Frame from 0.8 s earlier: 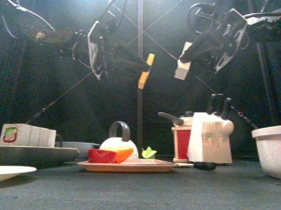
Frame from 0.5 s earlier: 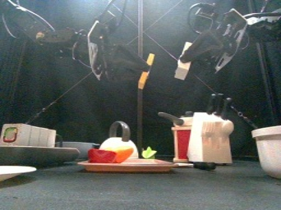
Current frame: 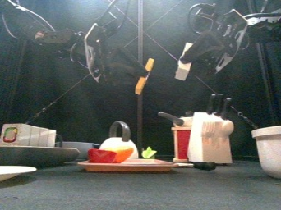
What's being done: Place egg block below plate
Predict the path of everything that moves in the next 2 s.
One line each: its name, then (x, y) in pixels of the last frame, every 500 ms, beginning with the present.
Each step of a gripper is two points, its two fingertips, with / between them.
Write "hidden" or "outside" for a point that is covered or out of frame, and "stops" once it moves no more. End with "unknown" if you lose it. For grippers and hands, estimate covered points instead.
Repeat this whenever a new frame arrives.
yellow egg block: (144, 77) (133, 82) (113, 121) (99, 147) (100, 161)
left gripper: (145, 74)/(143, 77) (133, 79)/(132, 83) (108, 121)/(116, 121) (91, 150)/(104, 147) (90, 156)/(105, 153)
right gripper: (182, 60)/(187, 65) (184, 61)/(188, 66) (187, 60)/(191, 65) stops

